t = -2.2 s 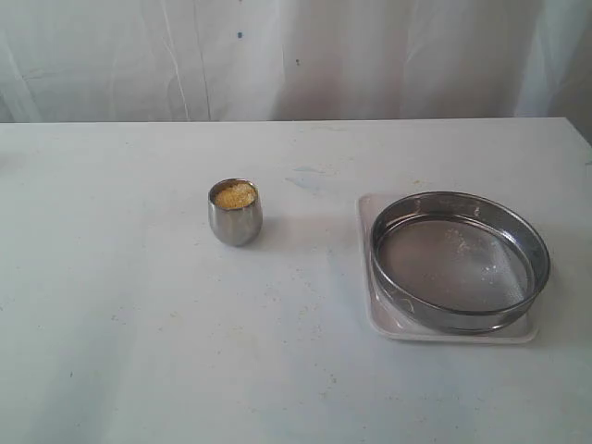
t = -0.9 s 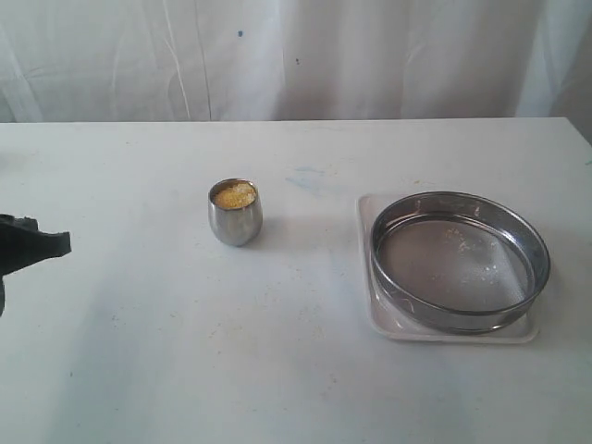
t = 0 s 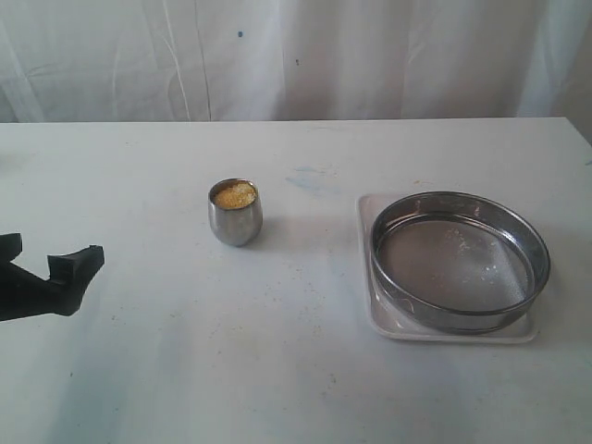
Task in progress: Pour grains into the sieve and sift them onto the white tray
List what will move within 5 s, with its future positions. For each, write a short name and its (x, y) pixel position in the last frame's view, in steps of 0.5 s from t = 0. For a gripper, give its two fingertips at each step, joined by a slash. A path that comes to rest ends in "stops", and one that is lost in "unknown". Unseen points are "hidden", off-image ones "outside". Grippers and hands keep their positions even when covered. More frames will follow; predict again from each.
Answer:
robot's left gripper: (24, 240)/(103, 245) (23, 208)/(103, 210) (73, 152)/(143, 203) (156, 223)/(186, 294) (199, 188)/(229, 242) (218, 197)/(240, 249) (228, 196)/(247, 246) (226, 193)/(250, 235) (253, 203)/(274, 257) (235, 189)/(267, 235) (235, 199)/(265, 227)

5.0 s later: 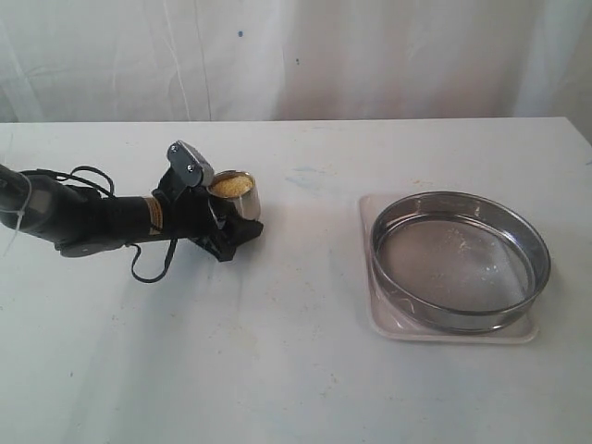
small steel cup: (234, 202) (241, 198) (275, 196) (326, 195) (376, 194) (397, 186) (410, 177) (419, 181) (427, 190) hidden (418, 211)
yellow and white grains: (231, 187) (239, 184) (273, 183) (325, 182) (377, 181) (399, 174) (413, 166) (424, 175) (436, 187) hidden (429, 213)
robot's left gripper: (235, 199)/(265, 227) (247, 192)/(275, 222) (258, 183)/(281, 218) (293, 161)/(314, 204) (376, 186)/(400, 245) (404, 137)/(435, 196) (404, 162)/(433, 218) (407, 165)/(435, 222) (415, 171)/(441, 231) (409, 167)/(414, 233) (416, 175)/(406, 237)

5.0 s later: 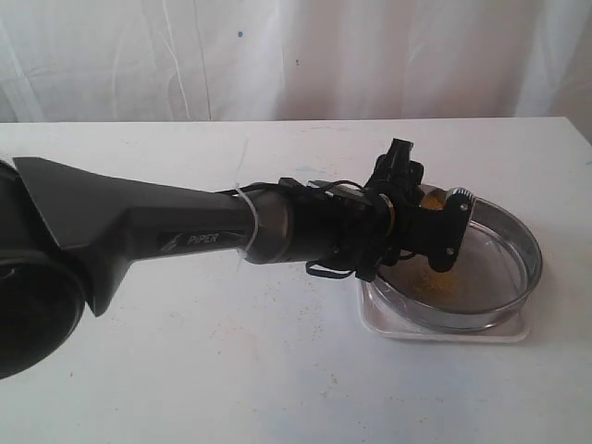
small steel cup: (418, 211) (416, 212) (415, 215) (421, 224) (417, 220) (427, 169) (356, 102) (205, 132) (141, 170) (147, 186) (156, 199)
yellow and white grains: (429, 213) (435, 244) (442, 271) (450, 286) (443, 283) (437, 278) stops
robot's left gripper: (416, 175)/(406, 237) (423, 170)/(406, 231) (418, 165)/(386, 220) (445, 177)/(388, 211) (433, 168)/(374, 198) (427, 153)/(401, 212) (331, 105)/(369, 166) (139, 133)/(187, 165) (124, 168)/(174, 177) (162, 196)/(202, 219) (171, 205)/(209, 233)

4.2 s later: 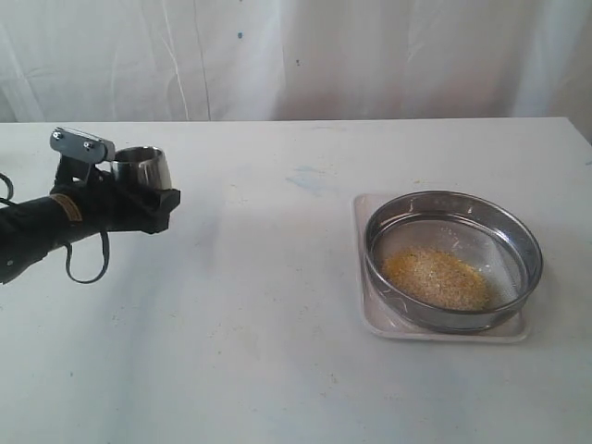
small steel cup: (142, 179) (150, 191) (159, 204) (163, 209) stops
robot's left gripper: (138, 182)/(184, 193) (170, 205)/(207, 232) (154, 179)/(205, 207) (156, 87)/(209, 135) outside outside outside outside outside outside outside

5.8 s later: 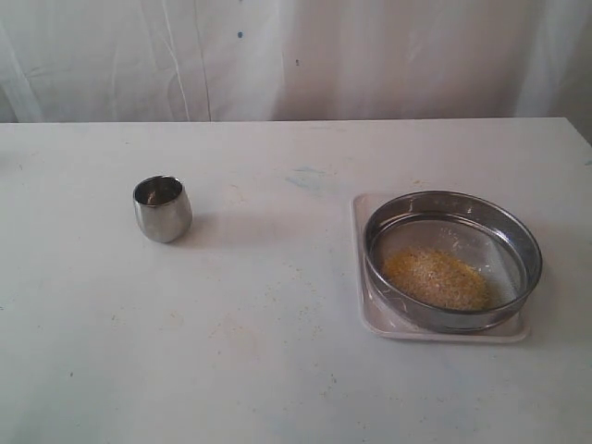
round metal sieve: (453, 261) (453, 261) (453, 261) (453, 261) (453, 261) (454, 252) (455, 242) (456, 244) (456, 224) (456, 229) (448, 225)
yellow and white grains: (437, 278) (437, 278) (437, 278) (437, 278) (437, 278) (439, 276) (441, 273) (443, 275) (440, 265) (438, 267) (433, 266)
robot's right gripper: outside outside outside (567, 263)/outside (515, 225)/(565, 229) (510, 263)/(540, 266) (523, 260)/(527, 261) (524, 232)/(528, 233) (522, 226)/(526, 226) (524, 217)/(528, 218) (514, 217)/(518, 217)

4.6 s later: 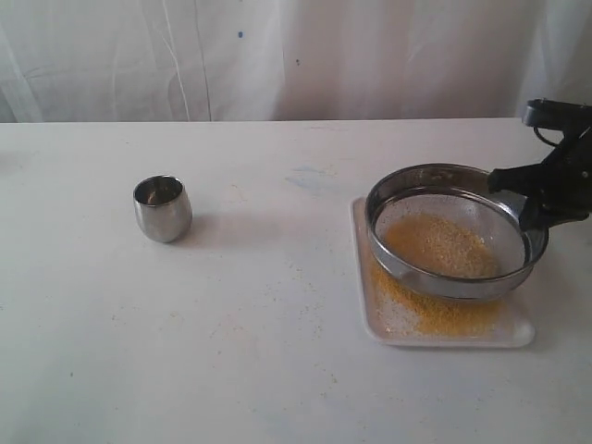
round metal sieve: (456, 232) (446, 223) (440, 222) (440, 235) (439, 248) (448, 233) (449, 234) (447, 233) (448, 234) (449, 242) (447, 249)
robot's right gripper: (525, 225)/(529, 226) (511, 222)/(515, 223) (507, 235)/(511, 235) (508, 233)/(511, 234) (508, 245)/(512, 246) (516, 248)/(520, 249) (519, 227)/(522, 228) (513, 246)/(516, 247) (515, 237)/(519, 238) (513, 263)/(516, 264) (515, 258)/(518, 258)

